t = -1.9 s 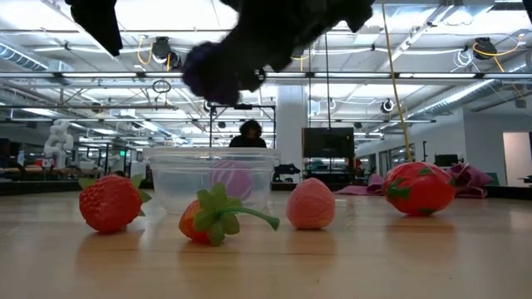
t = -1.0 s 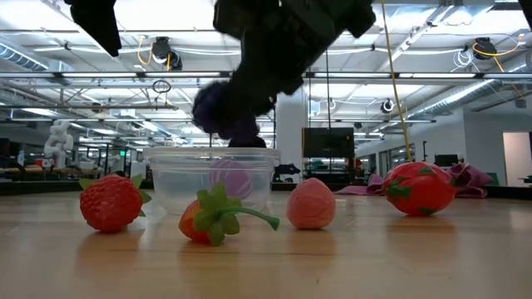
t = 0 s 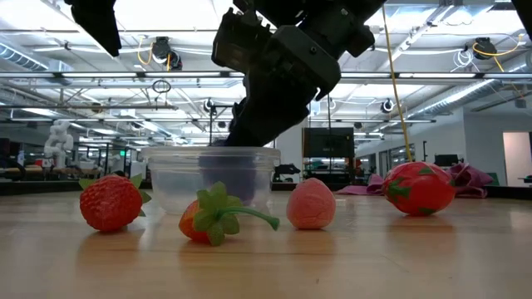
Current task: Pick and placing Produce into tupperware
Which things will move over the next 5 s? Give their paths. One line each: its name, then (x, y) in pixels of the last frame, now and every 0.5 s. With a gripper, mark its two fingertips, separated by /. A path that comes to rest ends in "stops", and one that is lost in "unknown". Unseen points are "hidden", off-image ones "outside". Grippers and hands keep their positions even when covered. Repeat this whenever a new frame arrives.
dark purple toy grapes: (227, 172) (212, 182) stops
robot's right gripper: (222, 158)/(219, 166) (216, 153)/(214, 161) (236, 120)/(231, 125) (347, 132)/(337, 137) (409, 160)/(390, 157) (414, 157)/(401, 150) (428, 178)/(418, 172) (422, 190)/(414, 183) (422, 195)/(414, 188) stops

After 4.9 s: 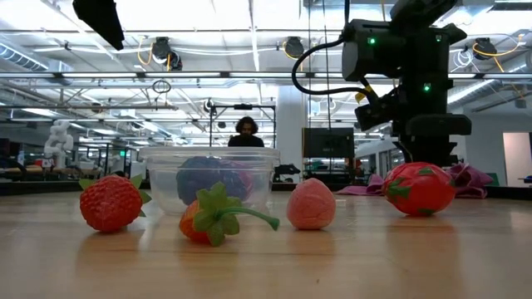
small pink round toy fruit: hidden hidden (334, 114) (292, 96) (261, 114) (254, 154) (253, 168) stops
robot's right gripper: (420, 193)/(417, 190) (414, 189)/(412, 187) (351, 128)/(351, 131) (285, 79)/(285, 89) (253, 104)/(255, 113) (255, 141)/(257, 148) (252, 153)/(254, 158) (253, 153)/(254, 158) (252, 151)/(254, 159) (245, 122)/(246, 133) (336, 94)/(331, 110)

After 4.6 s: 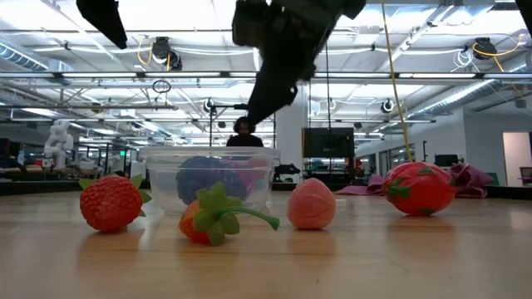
large red toy strawberry: (112, 203) (112, 203) (112, 203) (112, 203) (112, 203) (112, 203) (120, 202) (134, 203) stops
robot's left gripper: (126, 50)/(126, 44) (123, 44)/(121, 32) (115, 65)/(98, 48) (108, 90)/(109, 67) (102, 124)/(115, 102) (86, 134)/(108, 104) (88, 181)/(123, 145) (95, 195)/(133, 166) (115, 196)/(151, 173) (127, 194)/(161, 174) (124, 223)/(157, 210)
robot's right gripper: (249, 110)/(249, 123) (365, 95)/(358, 111) (440, 132)/(423, 142) (417, 148)/(402, 149) (406, 150)/(391, 151) (390, 153)/(376, 153) (386, 149)/(374, 147) (372, 106)/(364, 108) (365, 92)/(358, 95) (358, 89)/(351, 93) (355, 88)/(348, 92)

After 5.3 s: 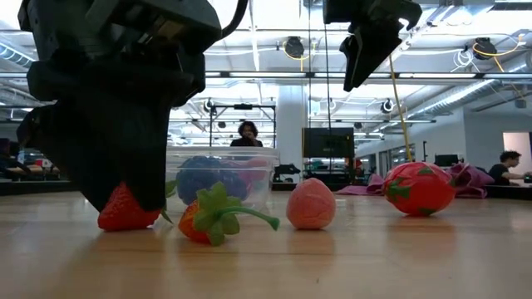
small pink round toy fruit: (253, 169) (253, 169) (253, 169) (253, 169) (253, 169) (254, 169) (254, 169) (255, 169) (253, 182) (251, 193) (251, 193)
large red toy strawberry: (135, 203) (128, 203) (131, 159) (165, 113) (192, 95) hidden hidden hidden hidden hidden hidden
robot's left gripper: (123, 223)/(156, 211) (129, 222)/(147, 216) (132, 183)/(153, 165) (165, 135)/(185, 111) (188, 110)/(201, 99) (207, 116)/(216, 116) (212, 149)/(221, 151) (211, 162)/(221, 164) stops

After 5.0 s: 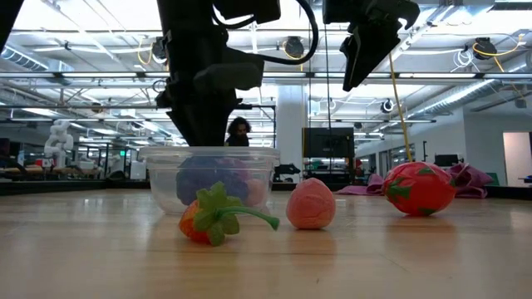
purple striped toy onion: (230, 179) (233, 178) (236, 178) (238, 177) stops
robot's left gripper: (208, 162)/(218, 164) (208, 162)/(218, 164) (216, 161)/(228, 163) (214, 162)/(230, 163) (230, 139)/(245, 136) (187, 63)/(193, 50) (127, 36)/(124, 22) (93, 53)/(91, 52) (107, 53)/(106, 54) stops
robot's right gripper: (350, 86)/(345, 91) (350, 86)/(345, 91) (347, 85)/(342, 89) (347, 85)/(342, 89) (347, 85)/(342, 89) (376, 94)/(370, 98) (417, 103)/(400, 115) (426, 114)/(398, 129) (411, 139)/(390, 151) (413, 135)/(386, 153) (415, 136)/(388, 158)

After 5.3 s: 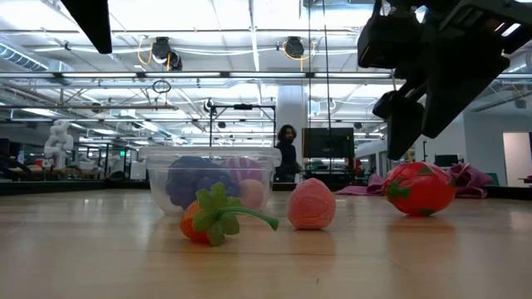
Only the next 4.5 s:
red toy dragon fruit: (419, 189) (418, 189) (417, 189) (415, 189) (411, 189) (382, 142) (332, 98) (280, 78) (227, 58) (237, 99)
robot's left gripper: (107, 54)/(106, 55) (107, 54)/(106, 55) (107, 54)/(106, 55) (107, 54)/(106, 55) (107, 54)/(106, 55) (107, 54)/(106, 55) (118, 51)/(115, 52) (121, 14)/(122, 7) (127, 9)/(127, 2) (125, 8)/(124, 1)
robot's right gripper: (422, 134)/(393, 157) (424, 135)/(391, 159) (429, 172)/(394, 185) (437, 206)/(400, 211) (430, 206)/(400, 211) (400, 164)/(377, 176) (321, 44)/(302, 74) (265, 16)/(258, 45) (218, 51)/(217, 75) (246, 114)/(242, 129)

